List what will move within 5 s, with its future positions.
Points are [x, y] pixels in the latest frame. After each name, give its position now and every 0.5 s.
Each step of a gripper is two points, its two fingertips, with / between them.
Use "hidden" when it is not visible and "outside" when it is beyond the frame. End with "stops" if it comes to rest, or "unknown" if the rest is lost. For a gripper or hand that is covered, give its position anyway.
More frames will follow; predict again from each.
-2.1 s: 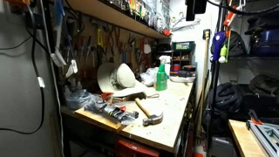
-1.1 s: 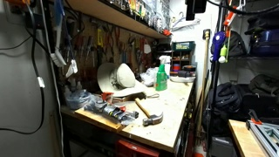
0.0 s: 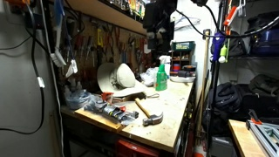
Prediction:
gripper: [164, 53]/[152, 50] [158, 75]/[139, 74] [157, 80]/[138, 79] [156, 80]/[136, 79] [149, 85]/[131, 84] [139, 87]/[122, 85] [126, 87]/[110, 84] [120, 91]/[103, 88] [116, 95]/[104, 92] [114, 96]/[105, 94] [116, 95]/[103, 92]

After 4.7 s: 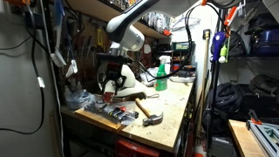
small red box: [107, 98] [107, 98] [107, 96] [112, 90] [133, 87] [159, 86] [175, 84] [183, 83] [184, 82] [184, 80] [180, 78]
gripper: [115, 95]/[104, 93] [114, 95]/[105, 93] [112, 94]/[106, 93] [116, 86]/[109, 85] [139, 82]/[132, 82] [166, 83]/[160, 83] [180, 82]/[174, 82] [188, 82]/[183, 81] [187, 82]/[182, 81] [187, 79]/[183, 78] [183, 79]/[179, 77]

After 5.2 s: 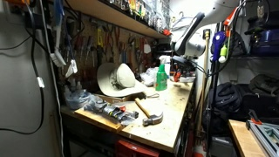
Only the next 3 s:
gripper: [179, 78]/[176, 76] [177, 78]/[174, 76] [175, 79]/[172, 77] [177, 78]/[170, 74] [183, 73]/[174, 68] [189, 65]/[179, 61] [187, 59]/[177, 55]

